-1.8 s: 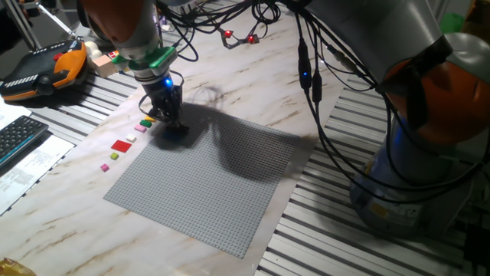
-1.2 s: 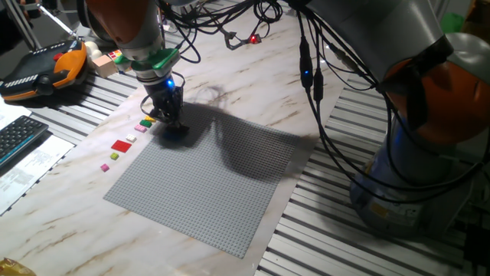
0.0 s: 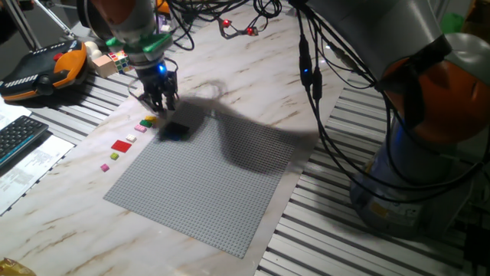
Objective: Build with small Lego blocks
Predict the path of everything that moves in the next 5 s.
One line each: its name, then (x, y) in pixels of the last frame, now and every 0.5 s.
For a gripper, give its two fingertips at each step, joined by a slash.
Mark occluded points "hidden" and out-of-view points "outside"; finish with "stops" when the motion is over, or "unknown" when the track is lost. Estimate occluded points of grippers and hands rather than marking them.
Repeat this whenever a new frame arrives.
gripper: (165, 118)/(172, 111) (162, 111)/(169, 104) (162, 112)/(169, 106) (162, 112)/(169, 106) (158, 114)/(166, 106) (159, 121)/(166, 112) (157, 123)/(165, 115) (154, 124)/(161, 115) (150, 122)/(157, 114) (152, 120)/(155, 116) (156, 115)/(159, 111)

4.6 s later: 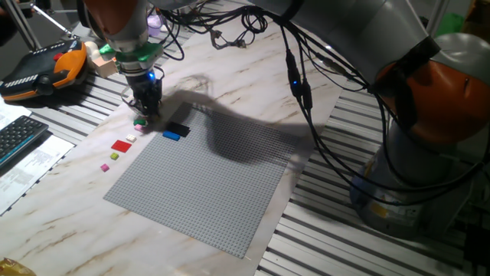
yellow Lego brick: (151, 119) (161, 119) (171, 119) (175, 121) (176, 126) (176, 127) stops
gripper: (152, 120)/(155, 117) (158, 113)/(161, 109) (169, 116)/(172, 113) (173, 124)/(177, 120) (175, 128)/(179, 125) (174, 129)/(178, 126) (175, 129)/(178, 125) (175, 129)/(179, 125) (174, 129)/(178, 125) (174, 129)/(177, 126) (172, 132)/(175, 128)

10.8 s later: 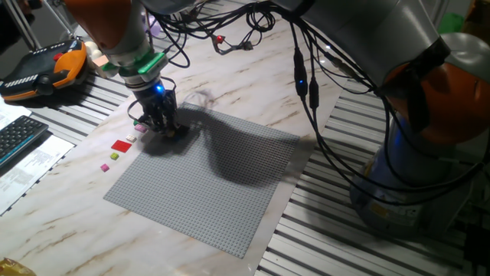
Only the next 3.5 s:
gripper: (167, 136)/(173, 130) (168, 134)/(171, 130) (169, 130)/(170, 129) (170, 132)/(170, 132) (171, 133)/(171, 133) (171, 131)/(171, 131) (172, 113)/(172, 113) (177, 96)/(177, 95)

